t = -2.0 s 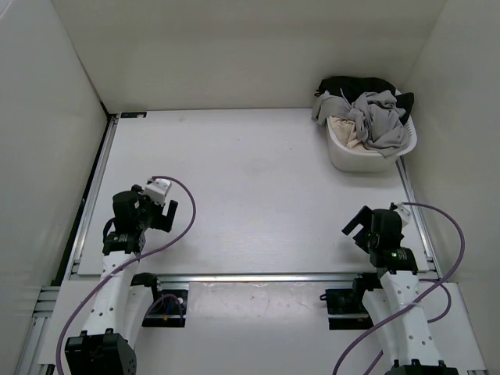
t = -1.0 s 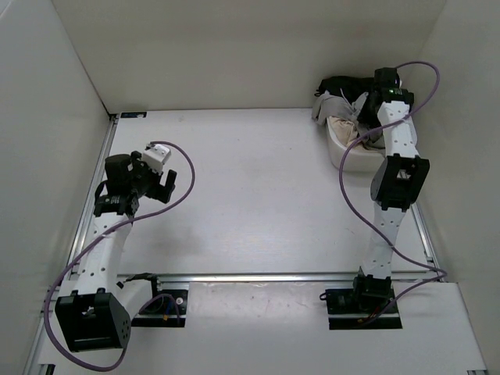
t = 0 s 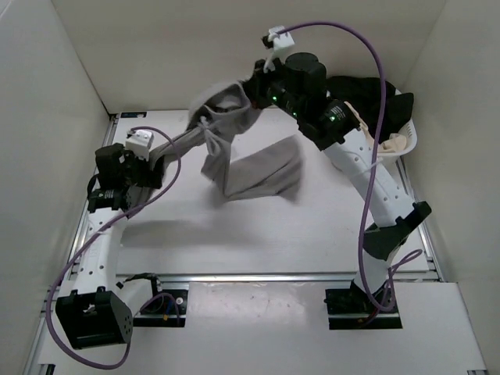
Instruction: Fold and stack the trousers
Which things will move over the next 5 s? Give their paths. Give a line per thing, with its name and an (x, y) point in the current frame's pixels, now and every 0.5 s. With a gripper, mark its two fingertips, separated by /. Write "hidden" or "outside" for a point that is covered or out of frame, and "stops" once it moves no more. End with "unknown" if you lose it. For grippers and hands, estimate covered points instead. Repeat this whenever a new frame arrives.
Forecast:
grey trousers: (230, 152) (231, 177) (231, 183) (231, 183) (231, 183) (231, 183) (231, 183) (232, 183) (231, 162) (229, 180) (225, 182)
robot's left gripper: (137, 164)/(162, 171) (147, 173)/(170, 183) (169, 207)/(187, 218) (166, 211)/(177, 216) (169, 214)/(169, 214) (168, 208)/(168, 208) (168, 208)/(168, 208) (159, 203)/(159, 203) (114, 147)/(114, 147) (111, 158)/(111, 158) (140, 134)/(161, 145)
robot's right gripper: (243, 86)/(243, 86) (292, 175)/(311, 174) (267, 162)/(288, 159) (268, 184)/(281, 181) (271, 174)/(288, 171) (270, 182)/(288, 179) (266, 182)/(285, 178) (268, 173)/(268, 173) (313, 100)/(313, 100) (343, 172)/(343, 172) (345, 164)/(345, 164)

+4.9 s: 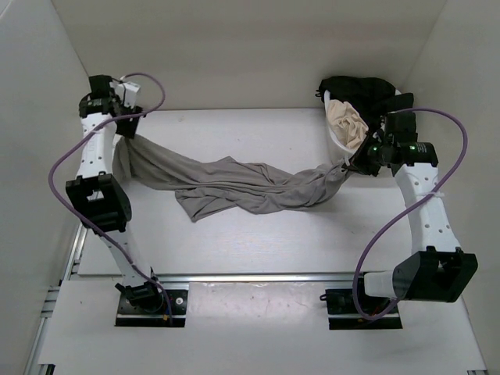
grey trousers: (225, 182) (226, 184) (227, 184) (235, 175) (233, 182) (245, 198) (253, 206) (254, 207) (242, 198) (243, 199) (248, 204)
robot's left gripper: (114, 128)/(132, 135) (186, 205)/(199, 221) (185, 201)/(201, 215) (184, 197)/(184, 197) (131, 159)/(131, 159) (135, 199)/(135, 199) (120, 209)/(136, 216) (116, 205)/(133, 208) (100, 203)/(100, 203) (86, 211)/(86, 211) (81, 239)/(95, 242)
robot's right gripper: (344, 166)/(344, 166) (343, 169)/(343, 169) (343, 180)/(343, 180) (350, 169)/(350, 169) (366, 169)/(366, 169) (359, 213)/(359, 213) (360, 243)/(360, 243) (366, 238)/(366, 238) (379, 211)/(379, 211) (377, 222)/(377, 222) (375, 237)/(375, 237)

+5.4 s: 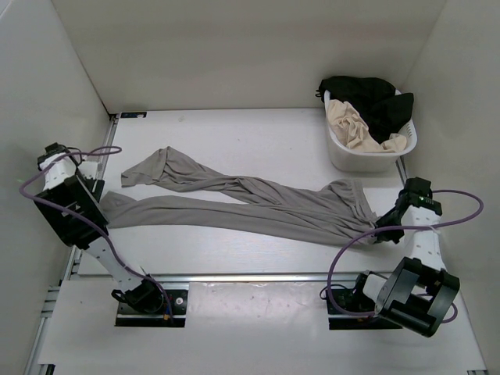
robot's left gripper: (77, 213)/(96, 215) (87, 218)/(107, 220) (101, 199)/(117, 202) (114, 205)/(114, 205) (101, 167)/(101, 167) (103, 169)/(103, 169) (101, 178)/(101, 178) (96, 185)/(96, 185) (97, 185)/(111, 187) (115, 176)/(132, 178) (125, 173)/(129, 173)
robot's right gripper: (378, 237)/(378, 237) (376, 222)/(388, 237) (338, 213)/(350, 220) (334, 239)/(334, 239) (348, 235)/(348, 235) (339, 220)/(355, 226) (338, 242)/(340, 242) (344, 239)/(344, 239) (338, 229)/(360, 238) (309, 217)/(326, 219) (283, 218)/(299, 213)

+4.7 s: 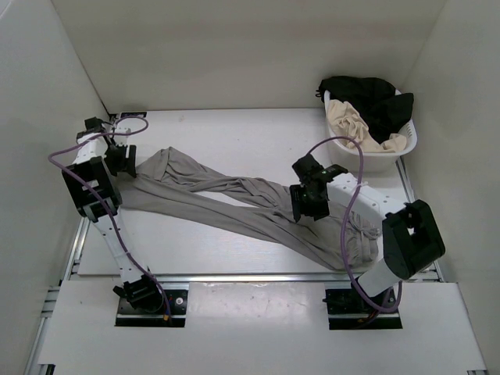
grey trousers: (254, 208) (254, 208) (253, 209) (254, 209) (255, 212) (260, 219) (260, 220) (255, 222) (260, 215) (264, 211) (264, 211)
robot's left gripper: (118, 175)/(135, 175) (128, 178)/(128, 178) (121, 174)/(121, 174) (123, 183)/(124, 183) (125, 193)/(126, 193) (118, 200)/(135, 199) (130, 191)/(136, 191) (115, 191)/(115, 191) (103, 201)/(103, 201) (103, 206)/(103, 206) (102, 218)/(102, 218)
robot's right gripper: (296, 220)/(313, 219) (271, 214)/(281, 208) (260, 221)/(267, 216) (262, 222)/(264, 220) (260, 233)/(260, 233) (265, 271)/(271, 265) (253, 224)/(270, 219) (270, 208)/(271, 208) (288, 180)/(288, 180) (263, 177)/(287, 176) (243, 226)/(257, 219)

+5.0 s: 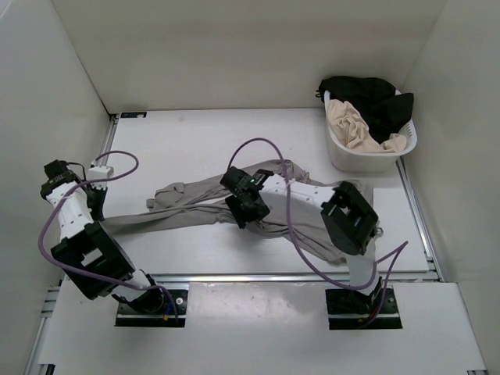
grey trousers: (264, 211) (255, 213) (249, 220) (248, 221) (248, 221) (252, 214) (252, 213) (252, 213) (252, 213) (252, 223) (250, 223)
robot's left gripper: (102, 218)/(102, 218) (98, 219)/(98, 219) (97, 253)/(97, 254) (75, 243)/(87, 248) (120, 238)/(130, 243) (105, 222)/(115, 225) (97, 202)/(113, 208) (96, 238)/(112, 242) (98, 242)/(98, 242) (93, 251)/(93, 251) (72, 234)/(89, 238)
robot's right gripper: (243, 226)/(257, 219) (257, 229)/(257, 229) (277, 254)/(278, 254) (255, 250)/(273, 242) (318, 231)/(332, 237) (337, 227)/(351, 236) (339, 201)/(358, 212) (341, 243)/(357, 259) (362, 254)/(362, 254) (379, 261)/(381, 265) (379, 233)/(391, 251)

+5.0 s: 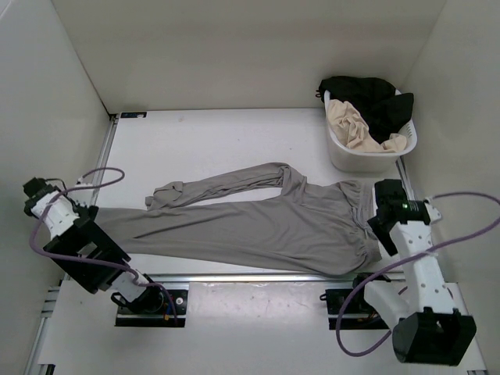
robot's left gripper: (72, 233)/(89, 238) (97, 228)/(110, 230) (94, 212)/(114, 214) (156, 166)/(165, 173) (183, 188)/(190, 192) (179, 185)/(185, 189) (178, 191)/(178, 191) (171, 186)/(172, 187) (164, 187)/(164, 187) (160, 190)/(160, 190) (152, 182)/(152, 182)
robot's right gripper: (379, 233)/(391, 250) (351, 256)/(359, 264) (354, 246)/(366, 258) (342, 198)/(359, 205) (350, 199)/(366, 207) (350, 197)/(366, 207) (349, 202)/(359, 209) (353, 212)/(353, 212) (350, 230)/(353, 233) (349, 187)/(363, 199) (353, 205)/(353, 205)

